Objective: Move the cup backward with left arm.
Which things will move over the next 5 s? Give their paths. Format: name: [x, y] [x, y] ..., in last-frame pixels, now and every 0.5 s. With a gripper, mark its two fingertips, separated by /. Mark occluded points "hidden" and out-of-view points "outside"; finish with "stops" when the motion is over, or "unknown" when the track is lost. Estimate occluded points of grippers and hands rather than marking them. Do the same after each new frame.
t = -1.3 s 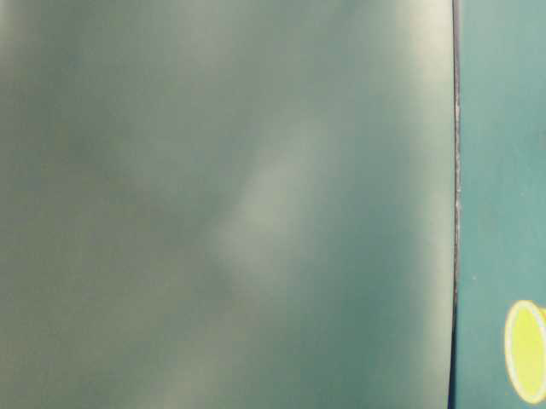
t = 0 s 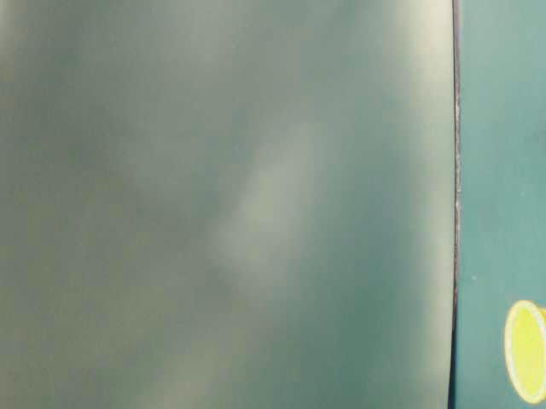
orange plastic cup: [531, 351] [531, 351] [531, 351] [531, 351] [531, 351] [530, 349] [530, 347] [528, 341] [524, 334] [517, 323] [505, 309]
black and white robot gripper: outside outside outside [531, 405]/[544, 407] [535, 373]/[544, 407] [536, 353]/[544, 390] [536, 339]/[544, 366] [533, 329]/[544, 347] [526, 326]/[544, 341] [513, 316]/[543, 320] [495, 299]/[534, 291]

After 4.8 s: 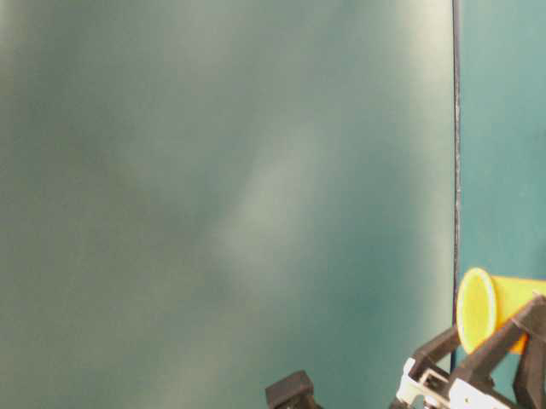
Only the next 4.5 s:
orange plastic cup: [508, 314] [499, 302] [476, 298] [452, 293] [430, 289] [426, 292] stops
black and white robot gripper: [498, 303]/[539, 296] [490, 292]/[526, 284] [469, 286]/[496, 278] [448, 281]/[466, 273] [428, 275]/[438, 268] [425, 278]/[434, 271] stops

